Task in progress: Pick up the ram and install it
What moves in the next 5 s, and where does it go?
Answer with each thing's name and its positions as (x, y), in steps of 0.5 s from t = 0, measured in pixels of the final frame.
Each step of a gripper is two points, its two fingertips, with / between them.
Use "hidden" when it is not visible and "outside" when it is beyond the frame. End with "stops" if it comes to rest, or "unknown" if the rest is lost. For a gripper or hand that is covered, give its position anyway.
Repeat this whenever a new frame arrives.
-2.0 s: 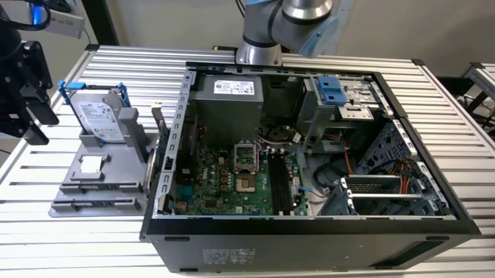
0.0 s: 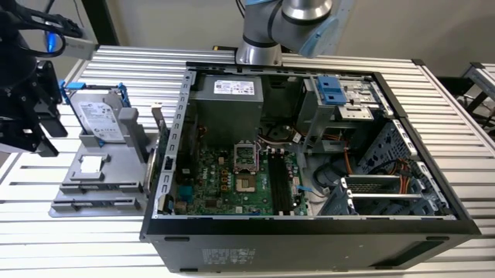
gripper: (63, 116)/(39, 164) (64, 118)/(41, 166) (66, 122)/(44, 169) (68, 125)/(47, 172) (71, 128)/(49, 175) (73, 131)/(52, 178) (75, 134)/(54, 181) (77, 138)/(58, 184) (80, 141)/(61, 187) (83, 144)/(64, 190) (86, 148)/(68, 193)

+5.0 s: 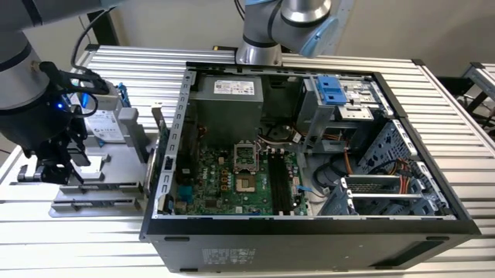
gripper: (86, 148)/(68, 193) (88, 151)/(70, 196) (90, 155)/(73, 199) (91, 158)/(75, 203) (93, 162)/(77, 206) (95, 166)/(80, 210) (97, 170)/(82, 214) (98, 173)/(84, 217) (99, 175)/(85, 219) stops

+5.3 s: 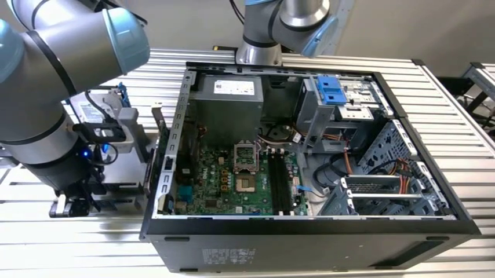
gripper: (101, 178)/(87, 221) (101, 178)/(87, 222) (101, 179)/(87, 222) (101, 178)/(86, 222) (99, 178)/(84, 222) (97, 178)/(82, 222) (96, 179)/(81, 223) (95, 180)/(80, 223) stops

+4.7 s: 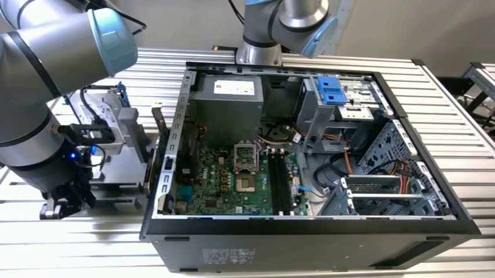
RAM stick: (94, 205) (94, 205) (94, 205) (94, 205) (94, 205) (94, 204) (92, 203) (90, 200) (88, 199) (87, 197) (86, 194)
gripper: (92, 180)/(77, 223) (92, 180)/(77, 223) (92, 180)/(77, 223) (87, 203)/(87, 203) (87, 203)/(87, 203) (87, 203)/(87, 203) (87, 203)/(87, 203) (85, 200)/(85, 200) (84, 199)/(84, 199) (82, 197)/(82, 197) (80, 195)/(80, 195)

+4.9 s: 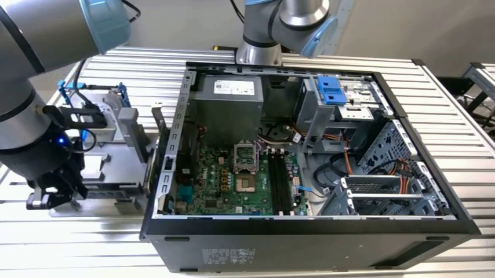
RAM stick: (86, 195) (85, 193) (83, 191) (81, 188) (80, 186) (78, 185) (77, 183) (75, 181) (74, 178) (72, 175) (69, 173)
gripper: (80, 195)/(80, 195) (79, 193)/(79, 193) (76, 191)/(76, 191) (75, 189)/(75, 189) (73, 187)/(73, 187) (72, 185)/(72, 185) (70, 183)/(70, 183) (68, 181)/(68, 181) (66, 178)/(66, 178) (64, 176)/(64, 176) (62, 173)/(62, 173)

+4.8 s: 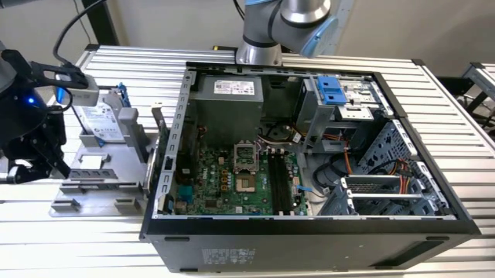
RAM stick: (70, 174) (68, 171) (65, 168) (63, 164) (60, 160) (57, 156) (54, 151) (51, 145) (48, 140) (44, 135) (42, 130)
gripper: (62, 174)/(62, 174) (60, 171)/(60, 171) (57, 168)/(57, 168) (54, 164)/(54, 164) (51, 160)/(51, 160) (47, 156)/(47, 156) (43, 151)/(43, 151) (39, 146)/(39, 146) (33, 139)/(33, 139) (27, 132)/(27, 132) (26, 131)/(26, 131)

